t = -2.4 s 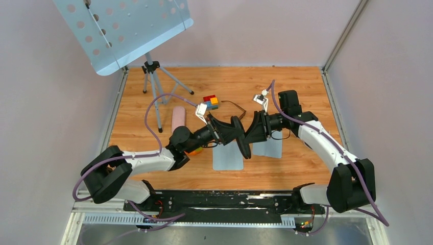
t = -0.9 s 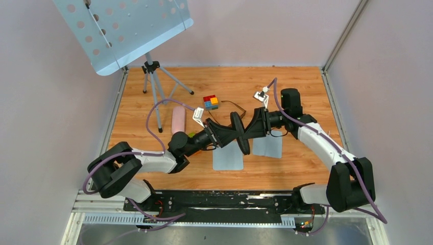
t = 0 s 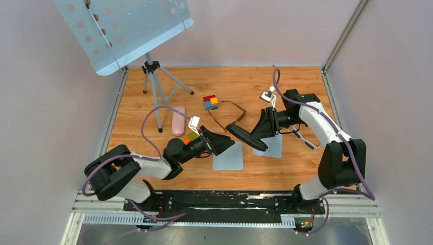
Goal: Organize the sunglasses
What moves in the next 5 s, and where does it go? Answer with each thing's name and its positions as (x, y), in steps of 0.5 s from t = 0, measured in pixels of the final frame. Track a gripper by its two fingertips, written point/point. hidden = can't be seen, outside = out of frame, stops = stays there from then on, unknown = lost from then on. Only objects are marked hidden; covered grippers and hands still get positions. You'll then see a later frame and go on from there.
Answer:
black glasses case: (247, 137) (254, 127) (259, 127) (260, 128) (260, 130) (245, 138) (234, 135) stops
robot's left gripper: (231, 138)/(235, 141) (244, 123)/(253, 128) (251, 120)/(258, 126) (257, 122)/(261, 127) (257, 125)/(262, 130) (242, 131)/(246, 141) (230, 129)/(237, 136) (228, 129)/(236, 134) (229, 130)/(236, 135) (229, 130)/(236, 134) (230, 134)/(237, 140)
robot's right gripper: (251, 137)/(249, 136) (259, 127)/(257, 125) (263, 130)/(261, 127) (264, 132)/(262, 128) (265, 132)/(264, 127) (266, 125)/(270, 114) (247, 145)/(252, 126) (241, 138)/(248, 124) (238, 138)/(246, 124) (239, 138)/(247, 125) (247, 126)/(256, 120)

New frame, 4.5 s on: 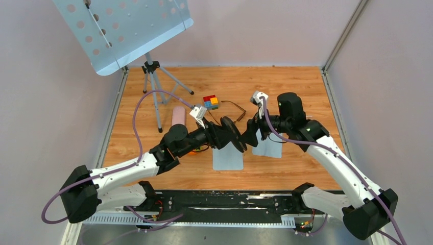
black glasses case: (234, 135) (237, 135) (238, 137) (239, 139) (241, 138) (245, 139) (241, 139) (240, 139) (236, 131) (234, 129) (231, 126)
robot's left gripper: (229, 130)/(236, 134) (230, 134)/(237, 140) (231, 137)/(237, 143) (231, 139)/(236, 144) (235, 137)/(238, 142) (232, 139)/(237, 143) (209, 138)/(218, 144) (194, 142)/(206, 146) stops
robot's right gripper: (239, 138)/(247, 125) (247, 126)/(256, 120) (246, 128)/(253, 120) (247, 137)/(251, 125) (248, 137)/(248, 135) (250, 135)/(251, 133) (246, 131)/(247, 130) (240, 129)/(240, 128) (236, 121)/(236, 120) (235, 121)/(235, 119) (237, 122)/(237, 116)

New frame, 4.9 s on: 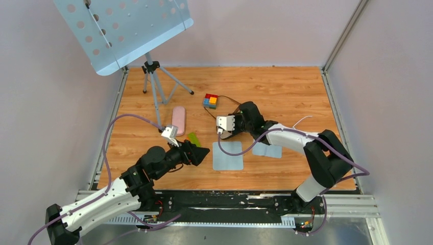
robot's left gripper: (196, 145)/(209, 148) (200, 139)/(213, 148) (203, 142)/(217, 147) (195, 146)/(208, 149) (192, 149)/(206, 152) (198, 149)/(209, 157) (215, 161)/(217, 169) (215, 168)/(215, 175) (215, 167)/(215, 173) (217, 170)/(217, 170) (216, 175)/(216, 175)
robot's right gripper: (236, 122)/(237, 116) (244, 117)/(246, 110) (246, 131)/(245, 120) (243, 130)/(240, 123) (242, 135)/(240, 131) (242, 132)/(240, 125) (263, 144)/(263, 137) (266, 148)/(267, 143) stops

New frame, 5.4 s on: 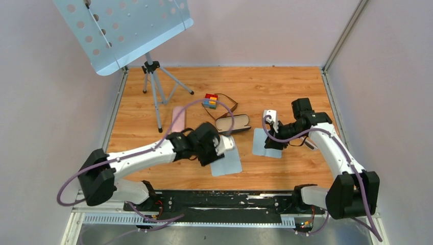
robot's left gripper: (211, 153)/(214, 161) (208, 143)/(213, 147) (204, 146)/(209, 148) (208, 145)/(212, 146) (208, 147)/(211, 148) stops
robot's right gripper: (265, 147)/(265, 143) (259, 138)/(259, 135) (259, 139)/(259, 136) (258, 141)/(259, 138) (257, 141)/(257, 138) (256, 142)/(256, 139) (247, 147)/(247, 144) (239, 145)/(237, 141) (235, 147)/(233, 142) stops

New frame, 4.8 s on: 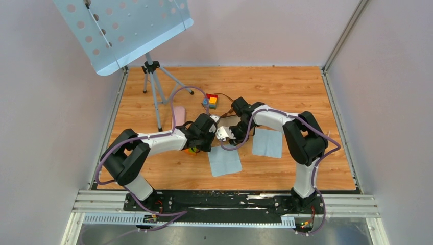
robot's left gripper: (210, 148)/(210, 148) (211, 148)/(211, 148) (212, 151)/(212, 151) (212, 152)/(212, 152) (213, 153)/(213, 153) (214, 157)/(214, 157) (215, 161)/(215, 161) (215, 164)/(215, 164) (215, 165)/(215, 165) (215, 167)/(215, 167) (215, 169)/(215, 169)
robot's right gripper: (234, 146)/(232, 143) (233, 145)/(233, 145) (235, 147)/(235, 147) (235, 147)/(235, 147) (235, 149)/(235, 149) (236, 154)/(236, 154) (238, 159)/(238, 159) (239, 164)/(239, 164) (239, 165)/(239, 165) stops

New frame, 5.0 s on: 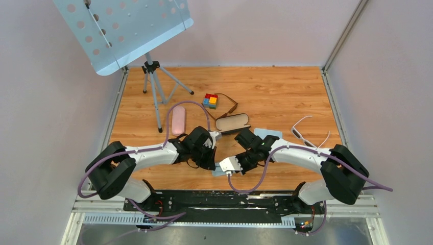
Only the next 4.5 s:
robot's left gripper: (215, 169)/(215, 169) (215, 168)/(215, 168) (214, 167)/(214, 167) (213, 169)/(214, 169) (209, 163)/(214, 165) (209, 159)/(216, 163) stops
robot's right gripper: (240, 168)/(240, 168) (240, 167)/(240, 167) (239, 165)/(239, 165) (241, 168)/(240, 167) (242, 168)/(241, 167) (241, 158)/(240, 154) (238, 161)/(236, 155) (239, 161)/(238, 158) stops

